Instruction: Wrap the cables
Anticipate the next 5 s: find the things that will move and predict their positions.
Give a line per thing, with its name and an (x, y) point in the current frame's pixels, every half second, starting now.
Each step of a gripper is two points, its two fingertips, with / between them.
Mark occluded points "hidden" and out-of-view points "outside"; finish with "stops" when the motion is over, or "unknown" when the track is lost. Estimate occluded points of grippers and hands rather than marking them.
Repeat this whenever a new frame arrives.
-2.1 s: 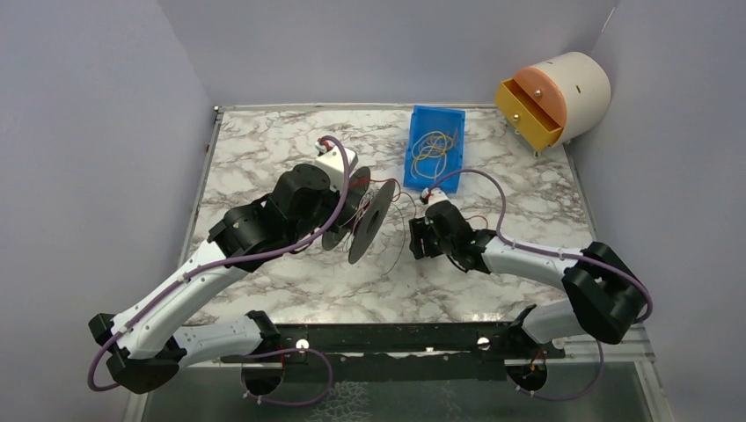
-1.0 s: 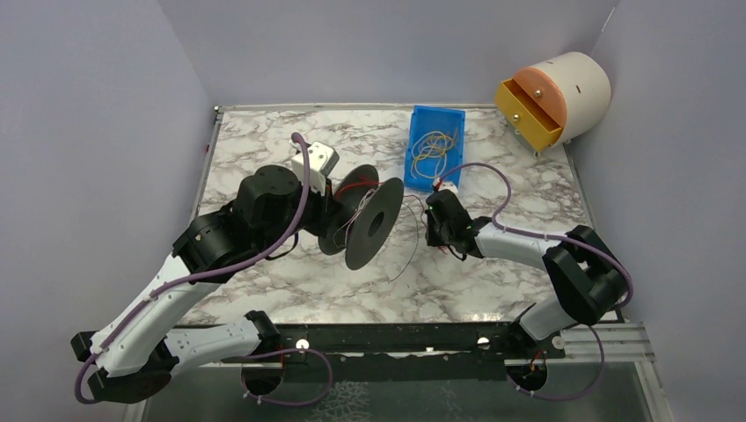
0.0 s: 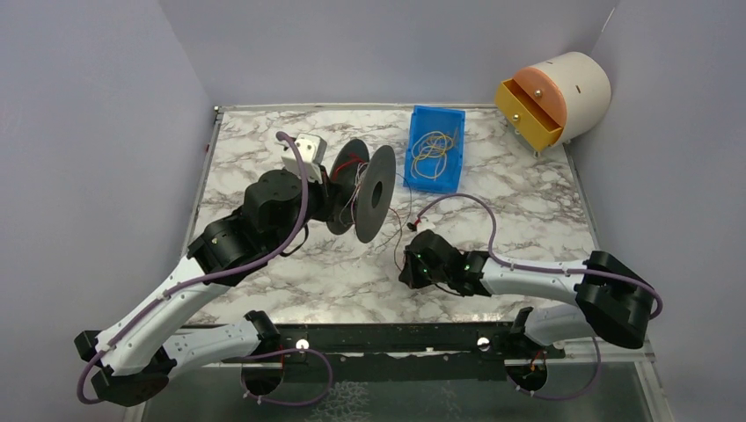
dark grey spool: (360, 190) (356, 183) (347, 188) (350, 199) (356, 213) (360, 217) (363, 214) (363, 219) (359, 227) (360, 237) (359, 243)
thin red cable: (373, 200) (367, 200) (361, 213) (360, 225) (362, 239) (365, 242) (367, 240) (369, 240) (370, 242) (374, 240) (381, 232)
thin white cable: (367, 195) (362, 188) (353, 192) (354, 202) (357, 215) (361, 219) (363, 218) (363, 223) (360, 230) (360, 239) (359, 247)
robot's left gripper: (339, 185)/(339, 185) (334, 180)/(334, 180) (329, 187)/(329, 187) (330, 194)/(330, 194) (337, 207)/(337, 207) (342, 207)/(342, 207) (346, 203)/(346, 203) (345, 211)/(345, 211) (345, 220)/(345, 220) (346, 227)/(346, 227) (344, 234)/(344, 234)
robot's right gripper: (401, 277)/(401, 277) (383, 299)/(383, 299) (362, 316)/(362, 316) (351, 310)/(351, 310) (351, 281)/(351, 281) (357, 280)/(357, 280) (358, 279)/(358, 279) (359, 266)/(359, 266) (364, 248)/(364, 248) (382, 214)/(382, 214) (406, 205)/(406, 205)

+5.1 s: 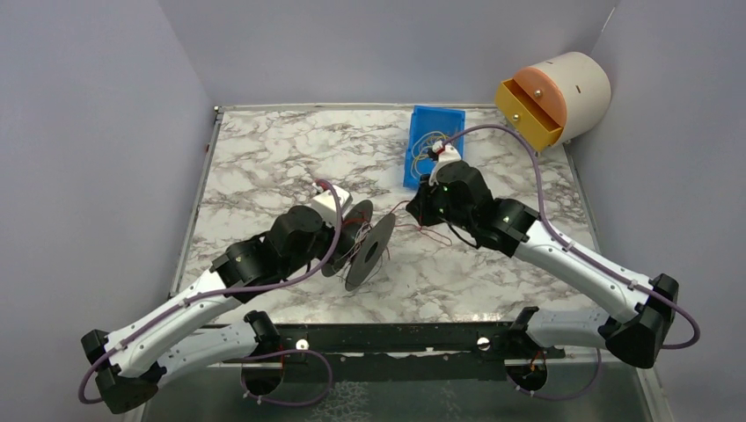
dark grey spool: (359, 245) (361, 237) (361, 224) (359, 202) (360, 190) (360, 190) (358, 185) (352, 173) (343, 167) (343, 182) (351, 207)
thin red cable: (382, 231) (375, 227) (372, 218) (369, 201) (367, 190) (367, 191) (365, 190) (360, 191) (349, 206) (347, 224) (354, 238)
thin white cable: (359, 248) (359, 242) (359, 230) (359, 208) (360, 197) (360, 197) (359, 192) (354, 183) (349, 176) (350, 186) (355, 207)
robot's left gripper: (344, 235)/(344, 235) (344, 228)/(344, 228) (340, 213)/(340, 213) (335, 194)/(335, 194) (335, 184)/(335, 184) (334, 185)/(334, 185) (331, 180)/(331, 180) (327, 172)/(327, 172) (322, 168)/(322, 168) (325, 179)/(325, 179) (336, 198)/(336, 198)
robot's right gripper: (410, 206)/(410, 206) (409, 215)/(411, 215) (404, 222)/(417, 218) (402, 232)/(424, 221) (408, 236)/(431, 227) (406, 228)/(417, 223) (409, 235)/(409, 235) (395, 270)/(395, 270) (373, 301)/(373, 301) (362, 307)/(362, 307) (366, 283)/(366, 283)

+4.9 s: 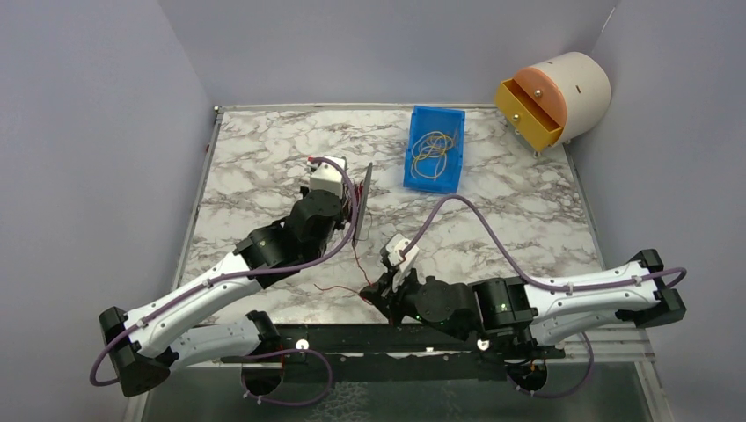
dark grey spool: (350, 203) (353, 221) (353, 235) (356, 242) (360, 240) (361, 225) (359, 207) (360, 192) (361, 190) stops
thin red cable: (352, 235) (361, 239) (370, 234) (373, 234) (372, 231) (373, 218) (374, 204) (371, 194) (368, 190) stops
thin white cable: (353, 203) (358, 221) (359, 232) (362, 240) (367, 243) (370, 229) (368, 214) (366, 203) (365, 200) stops
robot's left gripper: (334, 195)/(334, 195) (343, 210)/(343, 210) (345, 222)/(345, 222) (347, 232)/(347, 232) (349, 226)/(349, 226) (346, 213)/(346, 213) (336, 196)/(336, 196) (331, 183)/(331, 183) stops
robot's right gripper: (363, 290)/(363, 290) (382, 240)/(382, 240) (405, 213)/(405, 213) (414, 216)/(414, 216) (411, 225)/(411, 225) (412, 226)/(420, 223) (411, 225)/(427, 219) (411, 231)/(427, 225) (411, 239)/(424, 233) (407, 245)/(418, 242) (404, 261)/(409, 260)

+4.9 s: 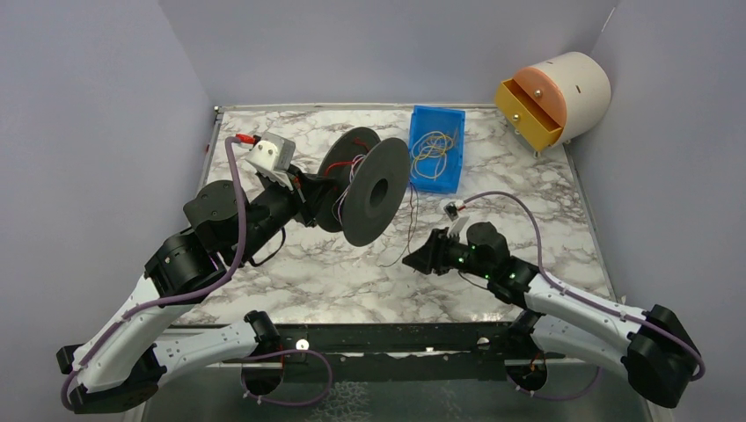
dark grey spool: (364, 187) (361, 182) (352, 171) (346, 161) (344, 160) (346, 176) (350, 213) (355, 227) (365, 243) (364, 252) (367, 249)
thin red cable: (371, 187) (368, 183) (359, 181) (350, 182) (343, 184) (349, 198) (354, 217) (363, 225) (372, 231) (371, 238) (372, 237)
thin white cable: (367, 197) (366, 192) (355, 182) (354, 166) (351, 166) (354, 181) (356, 215) (365, 227) (373, 245) stops
robot's left gripper: (334, 178)/(334, 178) (333, 174)/(333, 174) (327, 168)/(327, 168) (321, 163)/(321, 163) (322, 161)/(322, 161) (329, 175)/(329, 175) (338, 201)/(338, 201) (348, 217)/(348, 217) (356, 232)/(356, 232) (350, 240)/(350, 240) (346, 237)/(346, 237)
robot's right gripper: (404, 259)/(411, 258) (407, 259)/(407, 259) (403, 273)/(403, 273) (384, 297)/(384, 297) (357, 313)/(357, 313) (352, 300)/(352, 300) (364, 258)/(364, 258) (389, 205)/(389, 205) (405, 189)/(405, 189) (413, 216)/(413, 216) (408, 242)/(408, 242)

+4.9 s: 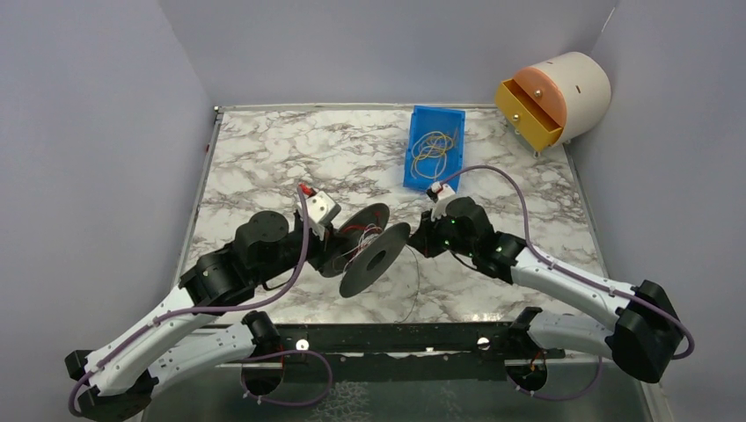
dark grey spool: (365, 249) (375, 246) (385, 242) (398, 237) (406, 233) (402, 227) (391, 217) (380, 206) (360, 190) (345, 179) (337, 178)
thin red cable: (371, 238) (376, 236) (384, 233) (396, 229) (403, 225) (400, 218) (387, 208) (374, 197) (355, 182) (344, 175) (343, 177)
thin white cable: (372, 249) (376, 251) (383, 251) (396, 246) (402, 241) (400, 237) (392, 226) (384, 213) (366, 197) (354, 186) (347, 184)
robot's left gripper: (348, 238)/(348, 238) (350, 232)/(350, 232) (352, 227)/(352, 227) (363, 223)/(363, 223) (369, 216)/(369, 216) (366, 209)/(366, 209) (356, 205)/(356, 205) (340, 195)/(340, 195) (325, 183)/(325, 183) (323, 174)/(323, 174) (332, 165)/(332, 165)
robot's right gripper: (409, 239)/(409, 239) (402, 251)/(402, 251) (400, 268)/(400, 268) (405, 271)/(405, 271) (400, 264)/(400, 264) (399, 260)/(398, 256) (401, 262)/(400, 255) (408, 270)/(407, 260) (411, 264)/(416, 256) (417, 252)/(425, 247) (424, 247)/(434, 243)

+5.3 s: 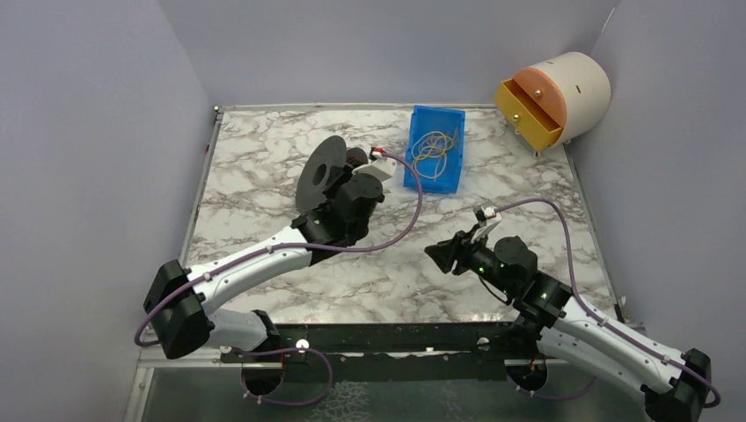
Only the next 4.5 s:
robot's left gripper: (335, 168)/(335, 168) (345, 171)/(345, 171) (355, 172)/(355, 172) (355, 171)/(356, 172) (347, 171)/(353, 180) (349, 181)/(364, 195) (353, 186)/(379, 200) (361, 183)/(393, 195) (320, 174)/(354, 178) (305, 182)/(340, 185)
robot's right gripper: (427, 247)/(436, 243) (439, 246)/(449, 244) (457, 238)/(472, 239) (454, 243)/(470, 244) (452, 244)/(468, 246) (450, 245)/(467, 246) (448, 242)/(467, 243) (423, 233)/(452, 229) (441, 194)/(473, 197) (456, 173)/(489, 177)

